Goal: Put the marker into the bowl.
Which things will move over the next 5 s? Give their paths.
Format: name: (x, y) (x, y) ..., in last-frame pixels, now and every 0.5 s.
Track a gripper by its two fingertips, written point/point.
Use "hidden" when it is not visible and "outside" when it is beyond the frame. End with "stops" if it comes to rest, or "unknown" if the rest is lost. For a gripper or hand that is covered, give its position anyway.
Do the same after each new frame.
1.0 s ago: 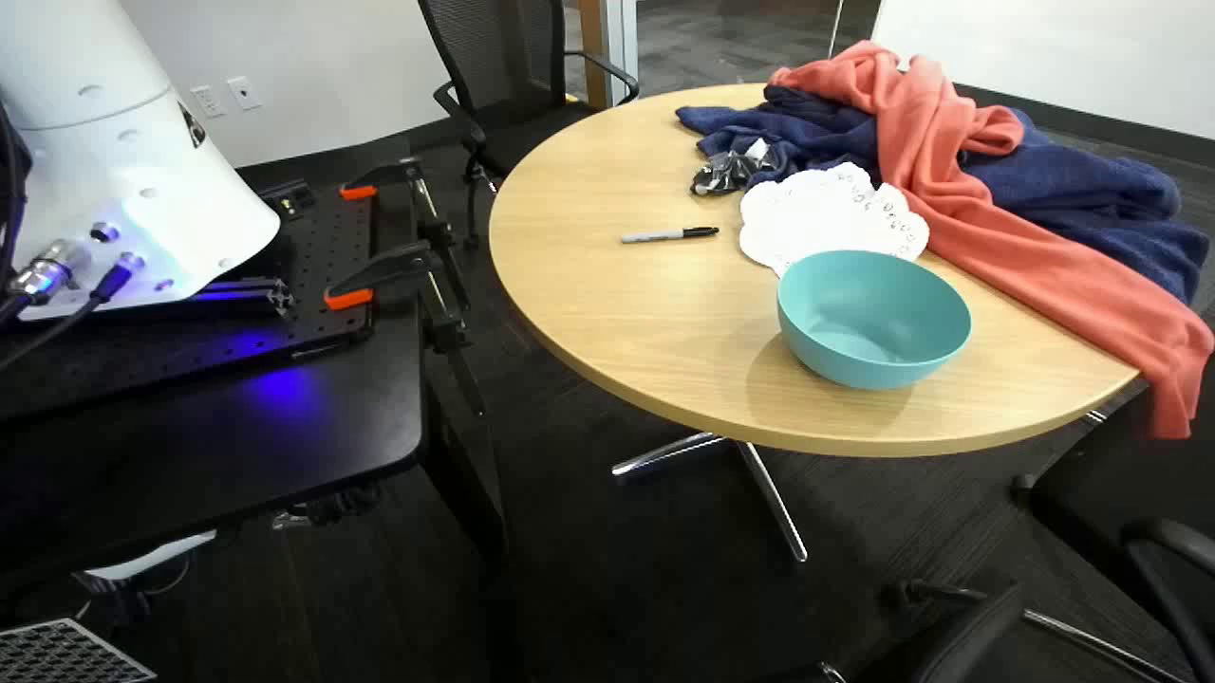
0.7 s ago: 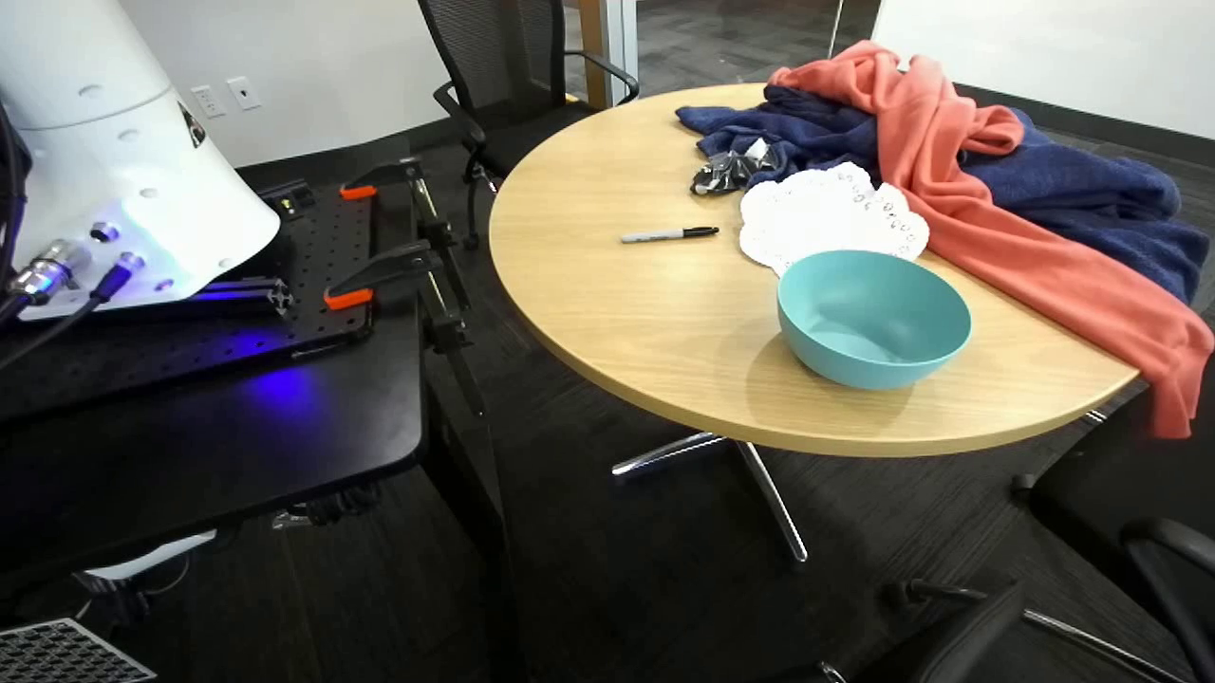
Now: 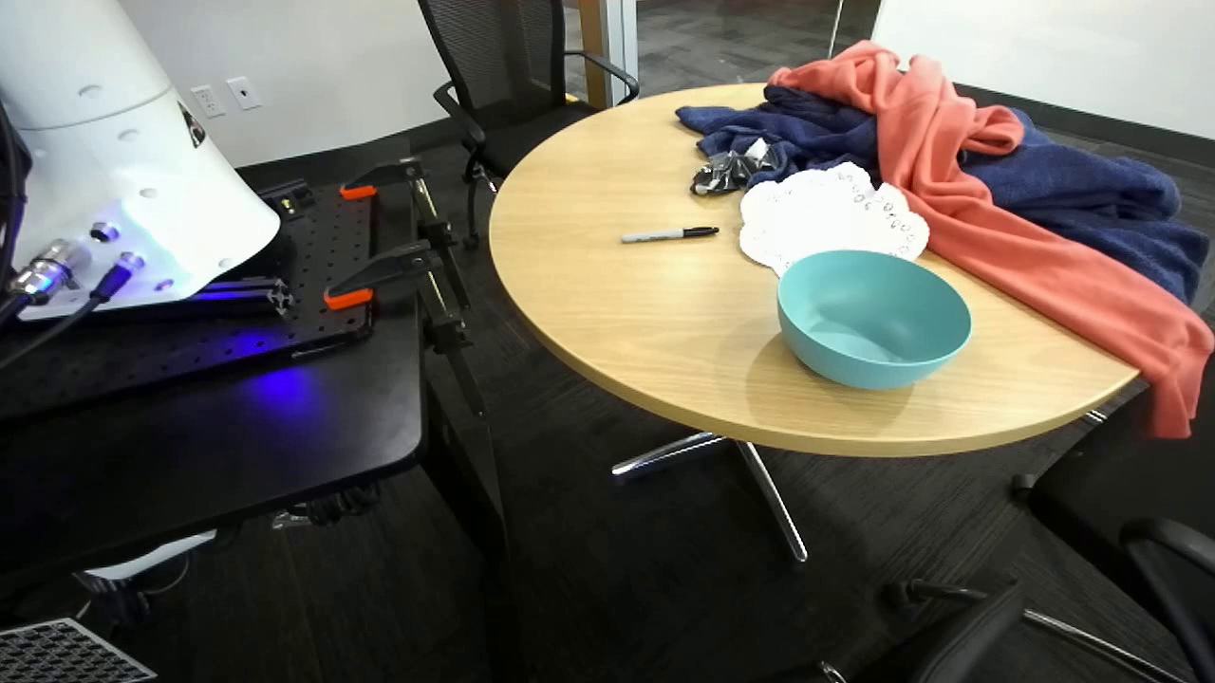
gripper: outside outside outside (646, 99)/(628, 68) (648, 130)/(631, 99) (645, 143)/(628, 110) (662, 186)/(646, 152) (668, 213)/(657, 179) (674, 227)/(665, 194) (680, 239)/(672, 207) (680, 243)/(676, 225)

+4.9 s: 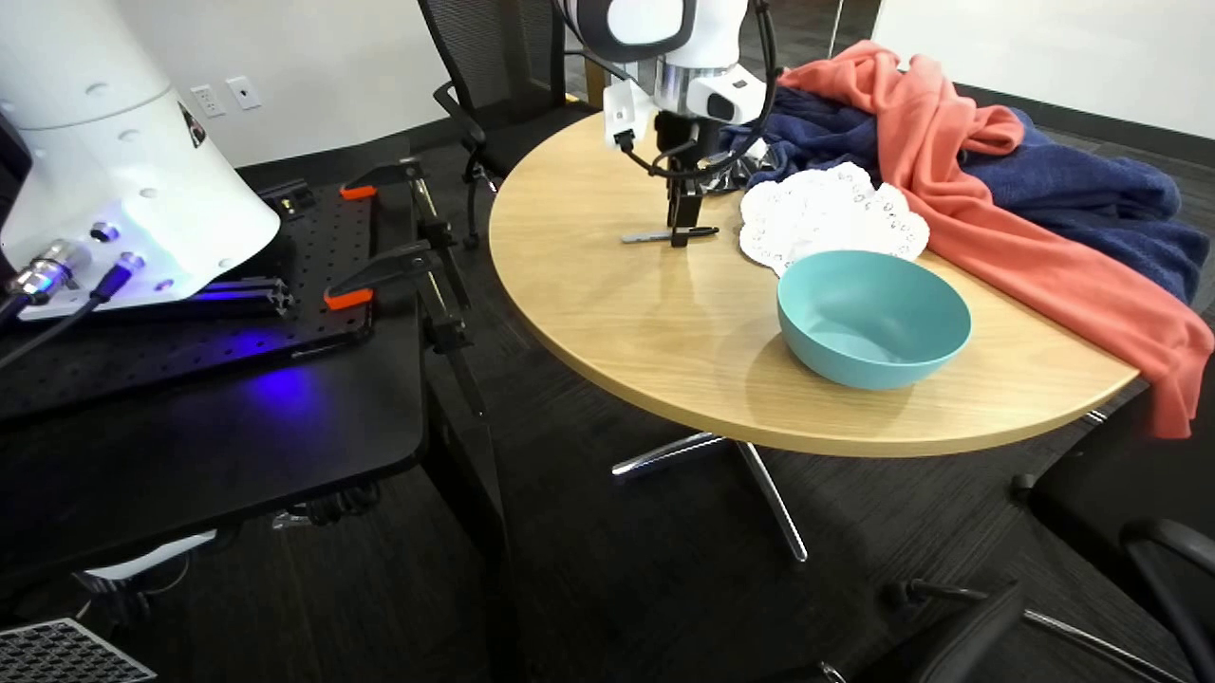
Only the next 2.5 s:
grey marker with black cap: (670, 235) (675, 227) (697, 186) (765, 151) (823, 172) (861, 231)
gripper: (680, 244)/(675, 225) (685, 233)/(684, 227) (712, 190)/(712, 184) (772, 131)/(773, 125) (838, 180)/(842, 173) (872, 242)/(876, 235)

